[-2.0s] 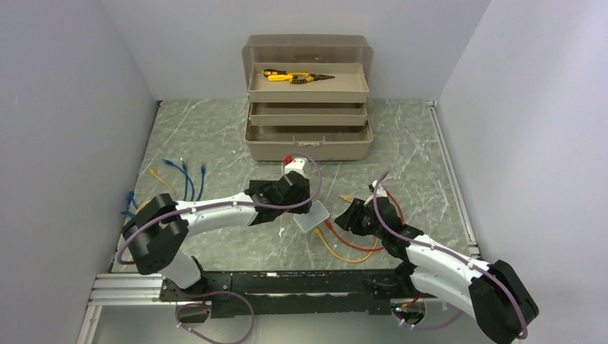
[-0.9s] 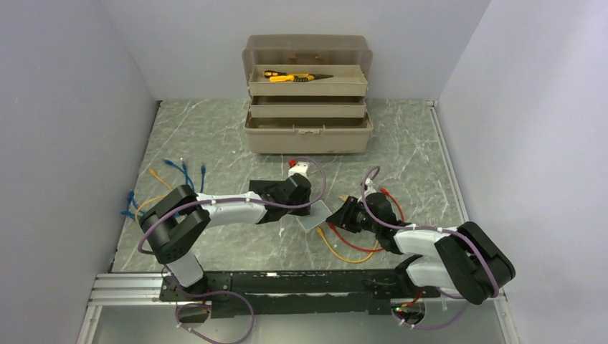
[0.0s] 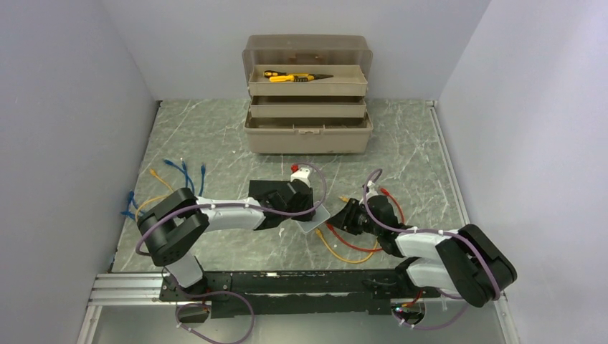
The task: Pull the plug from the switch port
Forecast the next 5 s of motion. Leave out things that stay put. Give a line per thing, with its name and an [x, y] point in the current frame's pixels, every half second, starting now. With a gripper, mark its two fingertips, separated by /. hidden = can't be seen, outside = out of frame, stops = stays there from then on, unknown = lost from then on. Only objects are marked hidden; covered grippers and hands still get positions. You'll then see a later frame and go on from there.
robot's left gripper: [311, 211]/[315, 212] [314, 211]/[316, 211] [316, 210]/[318, 210] [302, 207]/[321, 211] [301, 211]/[322, 221] [301, 211]/[321, 222] [299, 209]/[319, 220] [296, 209]/[316, 220] [298, 187]/[317, 193] [297, 195]/[310, 198] [302, 200]/[312, 201]

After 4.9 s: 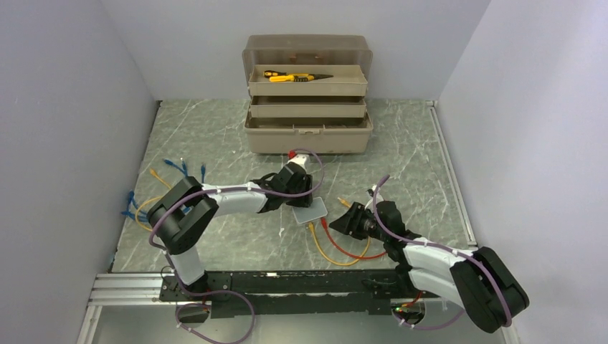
robot's left gripper: [301, 199]/[312, 201] [304, 209]/[314, 210] [304, 210]/[314, 211] [303, 211]/[314, 211] [304, 211]/[315, 212] [304, 211]/[315, 212] [304, 211]/[315, 212] [299, 213]/[317, 214] [304, 216]/[325, 225] [298, 219]/[318, 231] [299, 218]/[319, 230]
robot's right gripper: [331, 224]/[339, 227] [328, 221]/[334, 224] [327, 225]/[332, 228] [324, 227]/[327, 229] stops

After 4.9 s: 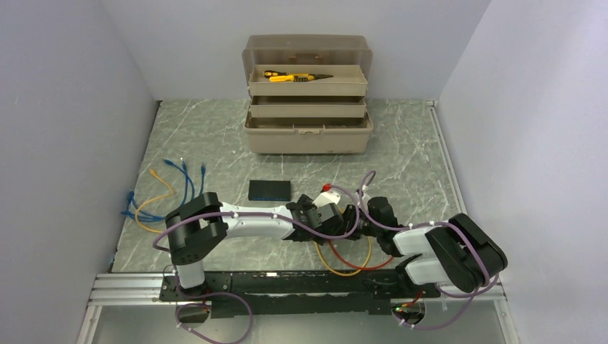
red ethernet cable: [366, 243] [368, 250] [366, 243] [362, 221] [359, 215] [322, 196] hidden [181, 182] [177, 186] [204, 198] [209, 200]
robot's left gripper: [298, 218]/[318, 231] [296, 209]/[317, 219] [296, 210]/[319, 218] [316, 200]/[332, 217] [332, 207]/[340, 217] [320, 205]/[320, 205] [177, 159]/[177, 159] [167, 157]/[167, 157] [151, 173]/[179, 164] [132, 142]/[159, 121] [243, 167]/[263, 165]
robot's right gripper: [326, 231]/[328, 231] [326, 239]/[328, 240] [343, 199]/[345, 200] [344, 174]/[345, 174] [339, 175]/[340, 175] [337, 178]/[350, 175] [348, 180]/[364, 176] [343, 189]/[359, 185] [331, 204]/[347, 203] [327, 203]/[344, 202] [321, 211]/[335, 211]

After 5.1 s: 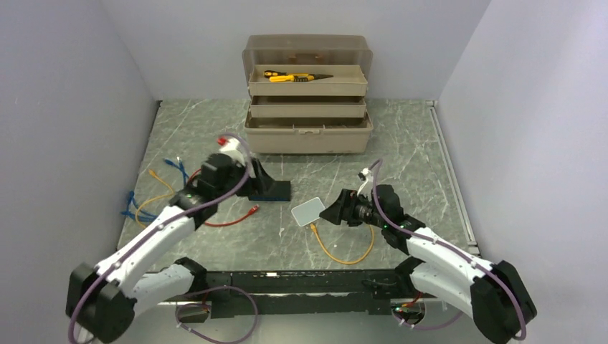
robot's left gripper: [254, 180]/[273, 179] [287, 191]/[302, 193] [295, 201]/[308, 203] [298, 203]/[309, 205] [300, 204]/[311, 206] [302, 203]/[311, 205] [305, 202]/[311, 203] [302, 197]/[318, 201] [289, 206]/[308, 213] [284, 216]/[302, 227] [286, 217]/[305, 228]
robot's right gripper: [320, 214]/[334, 214] [316, 226]/[326, 228] [313, 222]/[320, 224] [310, 222]/[314, 223] stops

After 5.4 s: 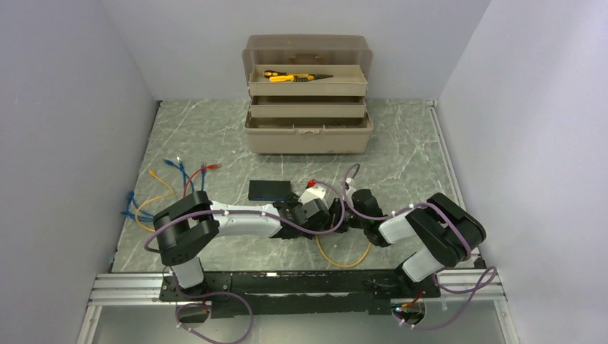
yellow ethernet cable: [346, 237] [349, 242] [346, 229] [337, 217] [332, 214] [253, 203] [132, 187] [133, 188] [161, 192] [156, 195] [153, 196]
robot's left gripper: [288, 215]/[308, 225] [290, 214]/[310, 222] [287, 194]/[311, 199] [301, 203]/[314, 222] [330, 212]/[335, 221] [298, 194]/[298, 194] [149, 136]/[149, 136] [157, 170]/[157, 170] [158, 165]/[181, 146] [253, 176]/[276, 173] [279, 202]/[300, 201]
robot's right gripper: [314, 225]/[314, 225] [316, 235]/[317, 235] [330, 198]/[331, 197] [328, 185]/[328, 184] [325, 182]/[326, 182] [328, 184]/[340, 177] [339, 184]/[352, 173] [336, 193]/[350, 184] [330, 196]/[345, 189] [331, 200]/[348, 199] [335, 206]/[352, 210]

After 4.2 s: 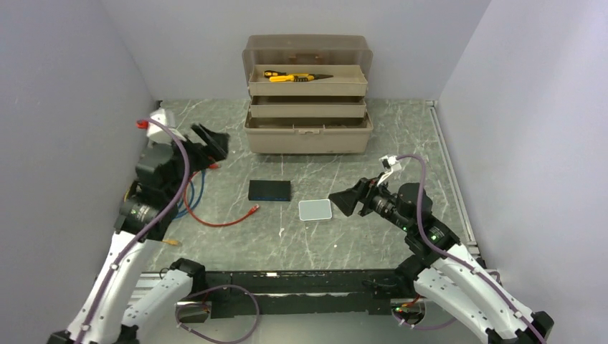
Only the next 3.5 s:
robot's left gripper: [202, 144]/[227, 134] [273, 204]/[295, 203] [278, 205]/[299, 204] [285, 208]/[302, 206] [297, 209]/[306, 209] [300, 209]/[307, 208] [285, 200]/[306, 199] [240, 192]/[266, 188]
robot's right gripper: [330, 194]/[346, 190] [332, 207]/[350, 209] [336, 207]/[352, 212] [332, 205]/[344, 209] [326, 208]/[333, 210] [327, 209]/[332, 211] [335, 197]/[351, 202] [347, 192]/[367, 192]

